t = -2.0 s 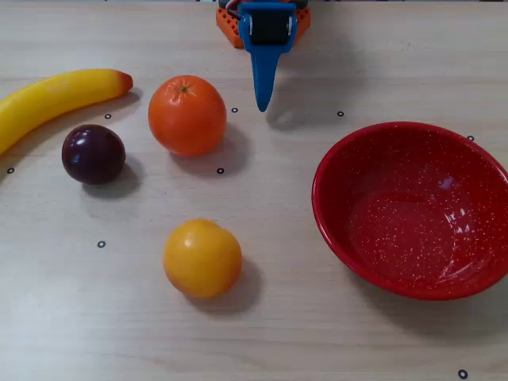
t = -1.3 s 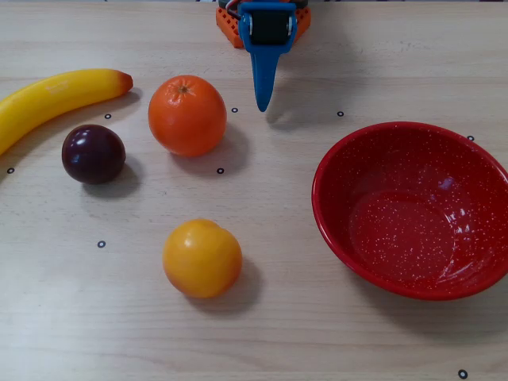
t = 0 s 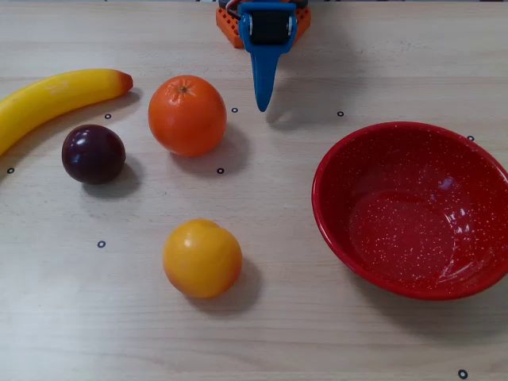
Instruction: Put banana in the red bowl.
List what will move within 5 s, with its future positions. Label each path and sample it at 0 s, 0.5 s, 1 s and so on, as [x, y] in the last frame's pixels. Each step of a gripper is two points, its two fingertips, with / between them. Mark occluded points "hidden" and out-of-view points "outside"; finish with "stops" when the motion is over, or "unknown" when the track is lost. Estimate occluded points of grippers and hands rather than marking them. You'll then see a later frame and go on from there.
blue robot gripper: [262, 107]/[262, 110] [261, 94]/[261, 96] [260, 81]/[260, 83] [248, 68]/[248, 69] [193, 57]/[193, 58] [132, 48]/[132, 50] [61, 54]/[62, 56] [36, 72]/[38, 75] [19, 80]/[34, 93] [16, 80]/[51, 107] [24, 90]/[59, 117]

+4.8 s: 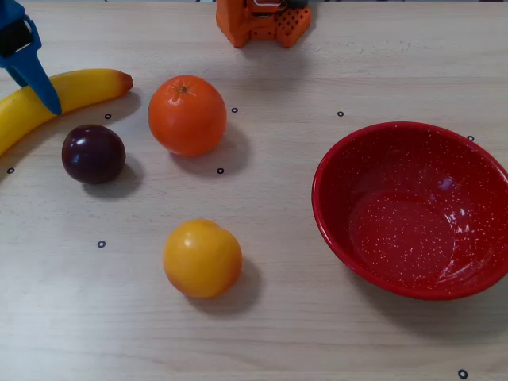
yellow banana: [46, 101] [46, 101] [46, 101] [47, 102] [45, 102] [46, 99] [45, 91] [36, 65] [43, 68] [135, 97] [233, 118]
blue robot gripper: [25, 88]/[60, 113] [22, 93]/[58, 122] [18, 98]/[56, 131] [29, 96]/[64, 132] [34, 97]/[64, 129] [36, 94]/[67, 125] [36, 87]/[67, 118] [19, 62]/[52, 96] [19, 60]/[61, 102] [113, 80]/[171, 118] [202, 103]/[265, 126]

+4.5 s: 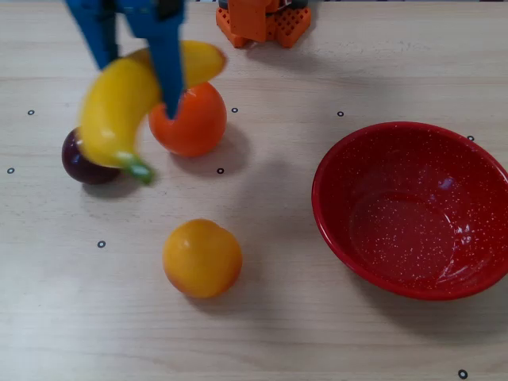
yellow banana: [135, 97] [233, 118] [331, 139] [429, 160] [422, 167] [416, 173] [410, 179] [400, 174] [396, 171] stops
blue robot gripper: [113, 80]/[171, 118] [202, 103]/[265, 126] [291, 126]/[358, 134] [380, 149]/[451, 141] [376, 153]/[443, 148] [372, 158]/[436, 154] [367, 162]/[428, 160] [365, 173]/[447, 172] [363, 184]/[411, 185] [338, 165]/[351, 164] [303, 122]/[310, 121]

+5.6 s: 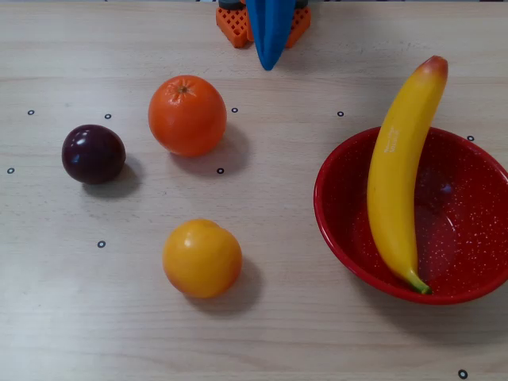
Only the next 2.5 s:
blue robot gripper: [268, 68]/[268, 69] [263, 99]/[263, 102] [263, 110]/[263, 113] stops

